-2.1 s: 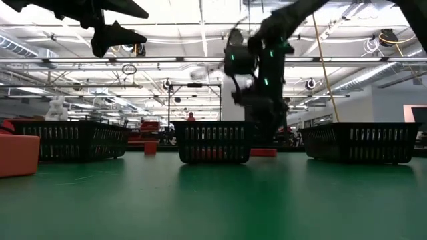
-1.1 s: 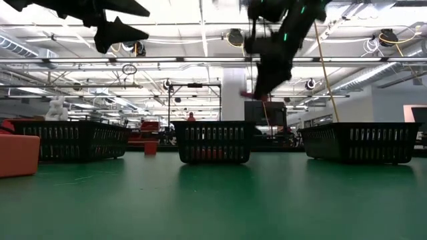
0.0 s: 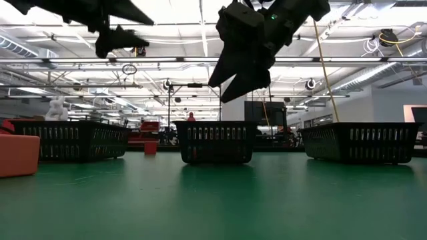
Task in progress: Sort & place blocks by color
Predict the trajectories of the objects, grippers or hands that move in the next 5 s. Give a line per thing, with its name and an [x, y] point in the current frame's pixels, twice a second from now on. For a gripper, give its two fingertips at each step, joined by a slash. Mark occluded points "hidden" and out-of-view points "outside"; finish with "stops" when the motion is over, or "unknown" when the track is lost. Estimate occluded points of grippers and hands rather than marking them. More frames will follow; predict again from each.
red block: [150, 148] [150, 148] [150, 148] [150, 148] [150, 148] [150, 148] [151, 148] [164, 124] [185, 104] [199, 133] [202, 139]
robot's left gripper: [150, 43]/[153, 23] [140, 81]/[152, 72] [145, 124]/[159, 122] [145, 142]/[159, 142] [146, 148]/[160, 148] [146, 152]/[161, 152] [150, 152]/[157, 152] [163, 133]/[169, 132] [193, 91]/[198, 85] [193, 107]/[204, 97] [183, 111]/[200, 105]
robot's right gripper: [219, 88]/[229, 101] [199, 63]/[206, 75] [221, 36]/[223, 51] [255, 10]/[256, 32] [263, 8]/[263, 32] [263, 8]/[262, 31] [263, 8]/[262, 31] [266, 3]/[265, 29] outside/[270, 28] outside/[265, 24] [252, 8]/[256, 34]

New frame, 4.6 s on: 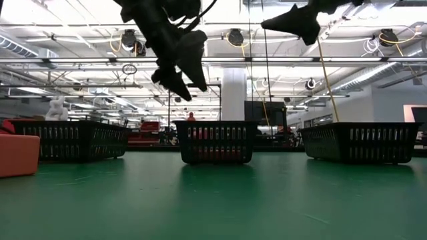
red block: hidden hidden hidden hidden [184, 148] [187, 132] [195, 105] [210, 107] [213, 136] stops
robot's left gripper: [191, 100]/[205, 91] [187, 120]/[204, 113] [183, 136]/[202, 131] [184, 145]/[203, 141] [172, 148]/[190, 147] [177, 148]/[184, 148] [188, 108]/[193, 106] [199, 111]/[202, 110] [163, 91]/[170, 85] [76, 44]/[100, 26] [37, 96]/[68, 99]
robot's right gripper: outside/[263, 28] [251, 12]/[255, 36] [256, 20]/[258, 44] [259, 15]/[260, 42] [260, 16]/[260, 42] [260, 16]/[260, 42] [262, 12]/[261, 40] outside outside outside outside

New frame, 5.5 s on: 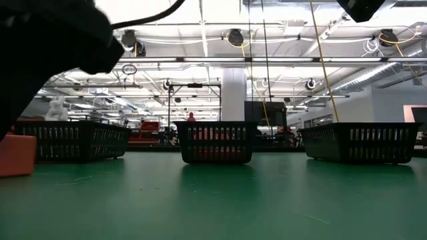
orange block: [15, 156] [18, 161] [42, 157] [66, 153] [76, 152] stops
orange block: hidden hidden hidden hidden hidden hidden hidden hidden [39, 85] [64, 119] [62, 147]
robot's left gripper: outside outside [72, 88]/[84, 83] [81, 89]/[101, 91] outside outside outside outside outside [75, 98]/[85, 95] [67, 107]/[83, 106]

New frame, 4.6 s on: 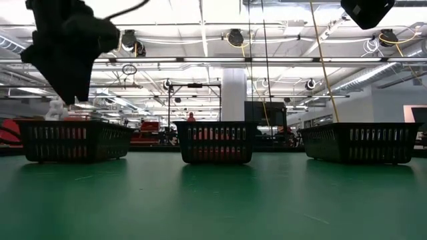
orange block: [72, 130] [60, 151] stops
robot's left gripper: [72, 106]/[84, 103] [59, 105]/[74, 108] [46, 104]/[61, 112] [43, 131]/[62, 136] [31, 140]/[54, 146] [37, 143]/[59, 148] [31, 153]/[48, 156] [46, 156]/[62, 157] [52, 154]/[71, 156] [57, 154]/[78, 156] [58, 154]/[77, 156]
robot's right gripper: outside outside outside outside outside outside outside/[325, 5] outside/[319, 8] outside/[314, 12] stops

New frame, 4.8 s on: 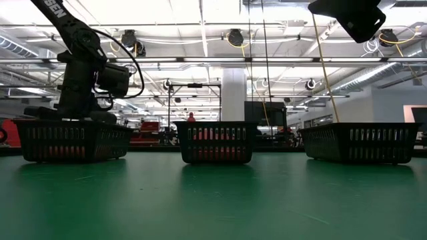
orange block: hidden hidden [90, 99] [90, 115] [89, 140] [89, 151] stops
robot's left gripper: [57, 154]/[78, 156] [62, 154]/[73, 155] [89, 114]/[100, 113] [89, 112]/[102, 107] [98, 114]/[118, 108] [99, 128]/[121, 126] [93, 148]/[115, 149] [76, 150]/[98, 154] [74, 149]/[93, 154] [86, 151]/[104, 154] [97, 152]/[100, 153]
robot's right gripper: outside/[314, 12] outside/[314, 12] outside/[314, 11] outside/[315, 10] outside/[314, 11] outside/[308, 22] outside/[308, 24] outside/[312, 30] stops

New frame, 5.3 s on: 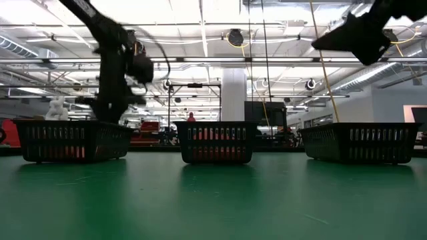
orange block: [107, 132] [104, 74] [79, 82] [77, 114] [76, 127] [74, 133] [72, 139] [71, 144] stops
robot's left gripper: [107, 137]/[111, 137] [110, 84]/[114, 82] [90, 84]/[94, 80] [82, 110]/[86, 111] [75, 114]/[85, 114] [91, 111]/[104, 115] [92, 135]/[101, 136] [78, 130]/[85, 127] [135, 85]/[141, 79] [179, 74]/[181, 67] [160, 40]/[157, 29]
robot's right gripper: [333, 0]/[316, 45] [327, 6]/[314, 50] outside/[322, 38] outside/[319, 40] outside/[319, 41] outside/[320, 41] outside/[322, 40] outside/[321, 40] outside/[321, 41] [284, 46]/[281, 65] [265, 31]/[262, 45]

